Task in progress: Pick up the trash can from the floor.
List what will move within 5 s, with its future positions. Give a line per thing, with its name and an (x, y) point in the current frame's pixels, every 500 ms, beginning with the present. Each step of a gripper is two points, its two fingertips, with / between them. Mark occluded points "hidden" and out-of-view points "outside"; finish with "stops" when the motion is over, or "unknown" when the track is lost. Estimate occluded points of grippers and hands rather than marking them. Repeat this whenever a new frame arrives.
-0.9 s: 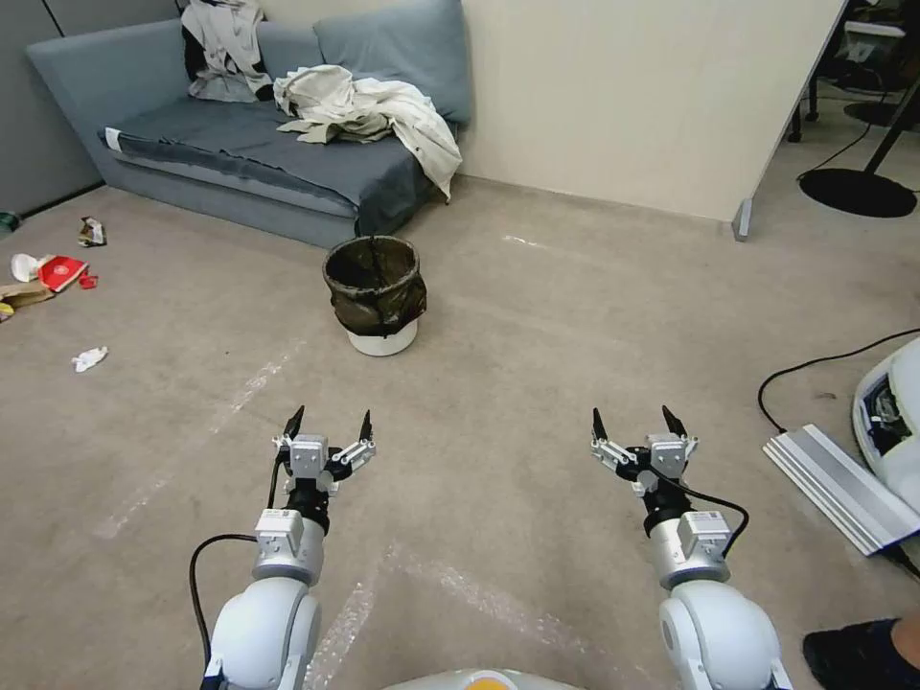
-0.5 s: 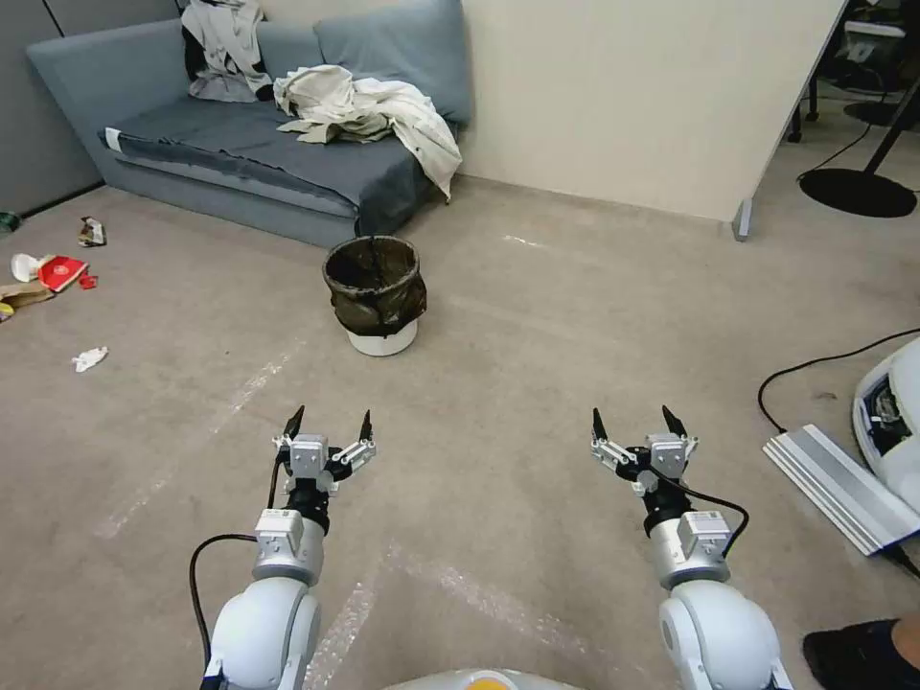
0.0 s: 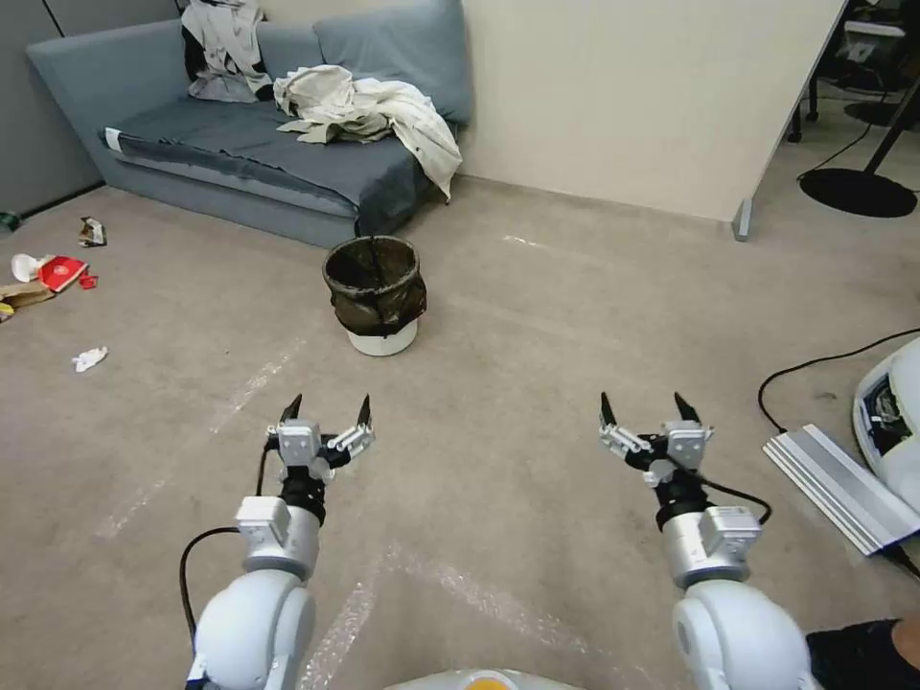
white trash can with black liner: (377, 295) (377, 295) (386, 294) (399, 292) (410, 291) (420, 290) (420, 306) (416, 340) (411, 388) (408, 414) (407, 423)
robot's left gripper: (303, 396)/(370, 395) (277, 386)/(348, 381) (273, 391)/(345, 384) (272, 393)/(344, 385) (271, 395)/(343, 387) (263, 396)/(336, 387) (263, 394)/(336, 386) (262, 393)/(334, 385) (262, 394)/(333, 385) (262, 393)/(333, 384) (279, 397)/(339, 382)
robot's right gripper: (677, 388)/(605, 388) (698, 357)/(622, 354) (696, 357)/(621, 354) (691, 356)/(617, 355) (689, 356)/(615, 356) (674, 358)/(604, 361) (673, 356)/(603, 359) (669, 355)/(599, 358) (666, 356)/(597, 359) (663, 352)/(594, 356) (659, 348)/(591, 353)

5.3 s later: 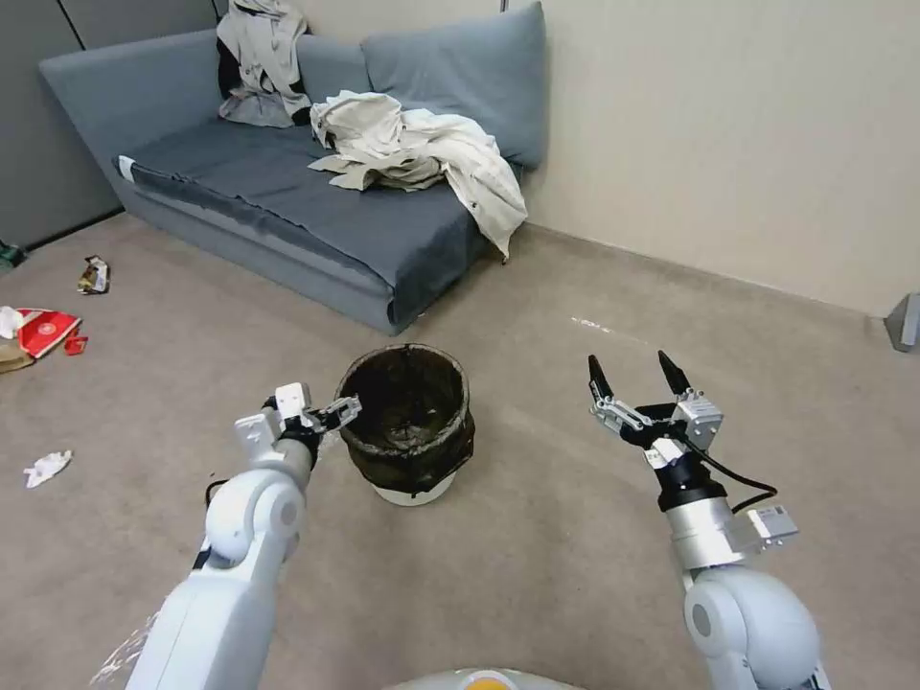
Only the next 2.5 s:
white trash can with black liner: (407, 423) (407, 423) (409, 423) (409, 410) (406, 394) (400, 392)
robot's left gripper: (306, 402)/(358, 387) (328, 409)/(371, 396) (349, 412)/(364, 407) (353, 404)/(354, 403) (341, 377)/(343, 377) (332, 378)/(334, 378)

